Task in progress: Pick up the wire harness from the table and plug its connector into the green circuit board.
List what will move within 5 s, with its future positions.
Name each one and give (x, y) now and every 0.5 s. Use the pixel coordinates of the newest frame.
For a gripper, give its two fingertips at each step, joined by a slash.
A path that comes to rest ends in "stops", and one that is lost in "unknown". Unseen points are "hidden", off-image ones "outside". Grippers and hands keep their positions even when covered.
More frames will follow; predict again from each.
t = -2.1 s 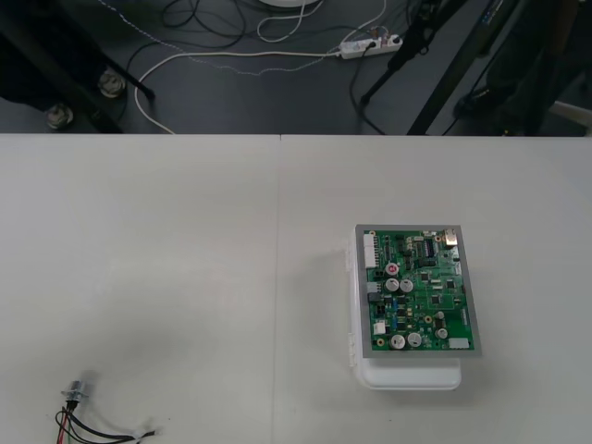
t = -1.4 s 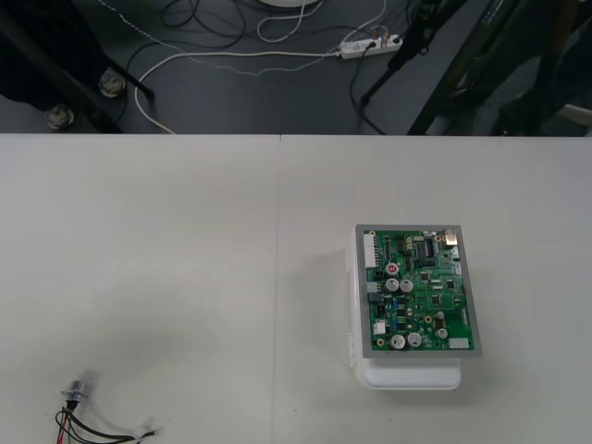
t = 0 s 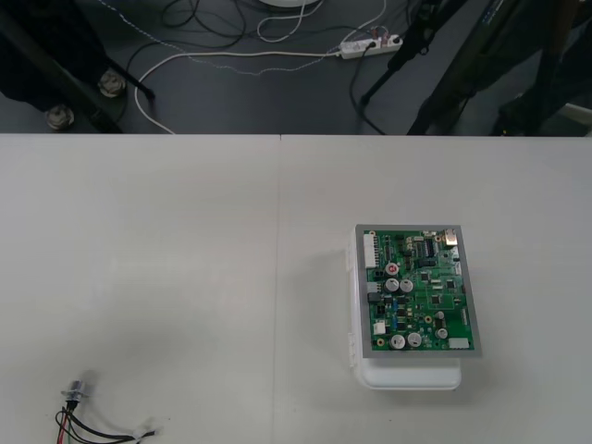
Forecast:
left gripper: outside outside outside outside (13, 227)/(0, 265) (22, 250)/(0, 287) (38, 288)/(0, 325) (62, 324)/(15, 360) (81, 355)/(32, 383) (97, 384)/(50, 403) (101, 386)/(53, 404)

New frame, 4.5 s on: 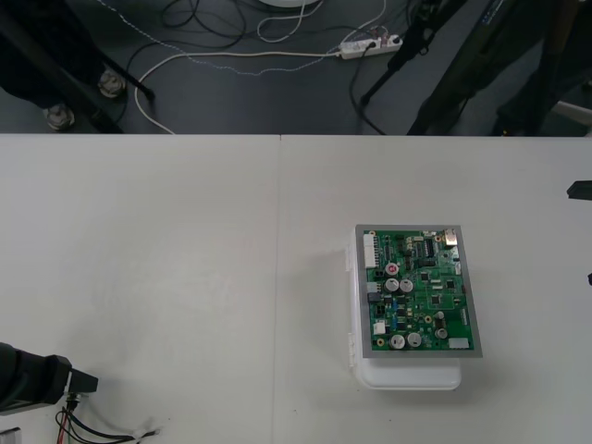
wire harness: (91, 426) (91, 426) (91, 427) (93, 427) (94, 427) (85, 407) (76, 387) (68, 366) (56, 344) (50, 311) (53, 258)
left gripper: (97, 384)/(50, 403) (101, 386)/(53, 404) (103, 389)/(57, 405) (96, 391)/(63, 402) (89, 392)/(68, 399) (76, 369)/(57, 376) (64, 346)/(45, 354) (51, 323)/(33, 331) (33, 299)/(18, 312) (18, 265)/(6, 282) (19, 245)/(8, 265)
right gripper: (568, 191)/(589, 279) (560, 191)/(581, 280) (553, 192)/(575, 282) (551, 192)/(576, 289) (548, 193)/(577, 295) (549, 194)/(579, 297) (549, 195)/(581, 298) (550, 196)/(583, 300) (553, 194)/(586, 299) stops

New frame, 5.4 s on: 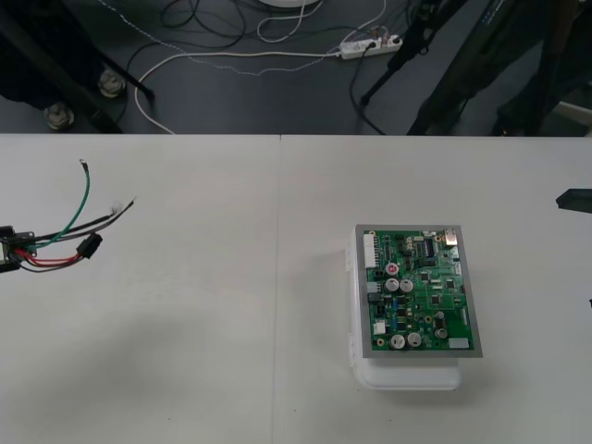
wire harness: (59, 233) (58, 208) (83, 218) (107, 227) (134, 241) (172, 272) (199, 294) (210, 304) (212, 308) (215, 319) (217, 324)
left gripper: (28, 237)/(18, 265) (32, 228)/(32, 264) (60, 246)/(57, 280) (89, 264)/(81, 296) (117, 284)/(106, 316) (150, 314)/(132, 350) (174, 334)/(151, 373) (186, 344)/(160, 384) (188, 348)/(161, 389) (191, 358)/(163, 399) (193, 364)/(163, 406)
right gripper: (557, 200)/(590, 303) (557, 203)/(590, 304) (558, 202)/(590, 303) (559, 201)/(590, 302) (560, 200)/(590, 300) (560, 197)/(590, 296) (560, 192)/(590, 291) (561, 188)/(590, 286) (560, 184)/(590, 279) (551, 170)/(587, 263) (514, 165)/(562, 252)

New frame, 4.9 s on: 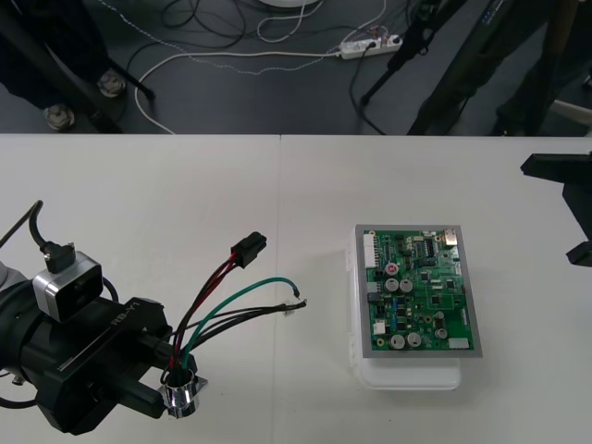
right gripper: (522, 166)/(568, 255) (485, 158)/(538, 238) (448, 170)/(505, 248) (419, 179)/(484, 265) (392, 201)/(464, 296) (373, 206)/(446, 304) (344, 185)/(404, 274) (316, 165)/(362, 244) (285, 165)/(330, 243) (258, 185)/(306, 263) (236, 185)/(286, 265)

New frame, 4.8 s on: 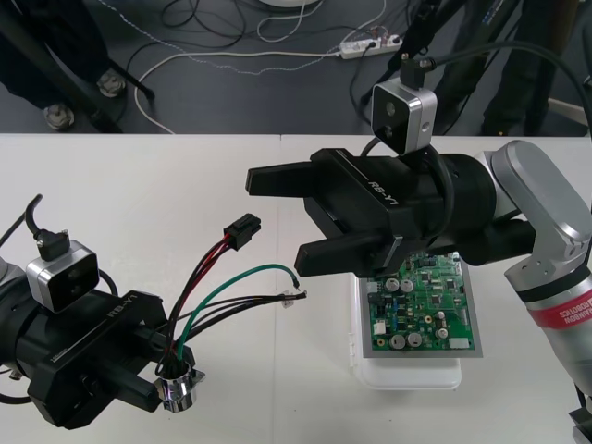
wire harness: (215, 313) (215, 312) (215, 312) (215, 312) (215, 312) (215, 312) (219, 306) (227, 295) (249, 292) (307, 281) (330, 258)
left gripper: (191, 357)/(159, 400) (191, 356)/(159, 399) (191, 356)/(159, 399) (191, 356)/(159, 399) (191, 356)/(159, 399) (191, 356)/(159, 399) (198, 347)/(146, 410) (209, 327)/(118, 431) (204, 316)/(113, 418) (190, 290)/(109, 384) (175, 250)/(110, 335)
right gripper: (247, 182)/(296, 262) (224, 187)/(274, 268) (212, 189)/(265, 269) (212, 189)/(269, 265) (223, 202)/(257, 248) (233, 215)/(244, 234) (233, 215)/(244, 234) (234, 213)/(246, 233) (260, 214)/(273, 235) (324, 214)/(339, 236) (360, 192)/(374, 213)

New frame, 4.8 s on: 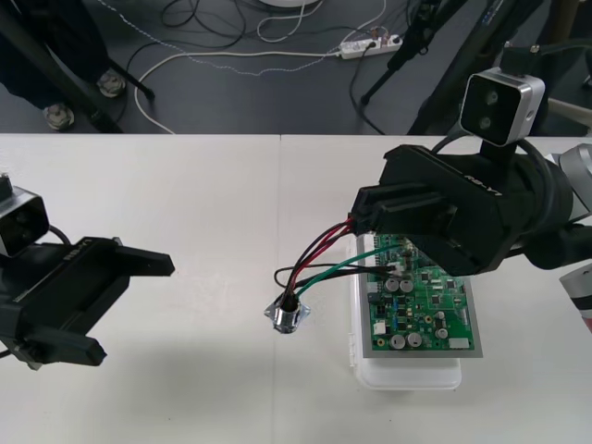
wire harness: (328, 267) (333, 240) (338, 212) (342, 185) (342, 204) (335, 209) (328, 212) (321, 215) stops
left gripper: (173, 265)/(103, 353) (179, 219)/(124, 300) (185, 173)/(145, 246) (191, 127)/(166, 192) (216, 92)/(196, 162) (250, 98)/(232, 165) (280, 104)/(262, 171) (293, 113)/(270, 191) (302, 124)/(283, 204) (308, 131)/(292, 210) (310, 133)/(296, 206)
right gripper: (357, 201)/(374, 222) (365, 175)/(375, 195) (372, 150)/(377, 168) (380, 125)/(378, 142) (372, 154)/(368, 172) (363, 157)/(359, 176) (354, 160)/(350, 180) (346, 164)/(341, 184) stops

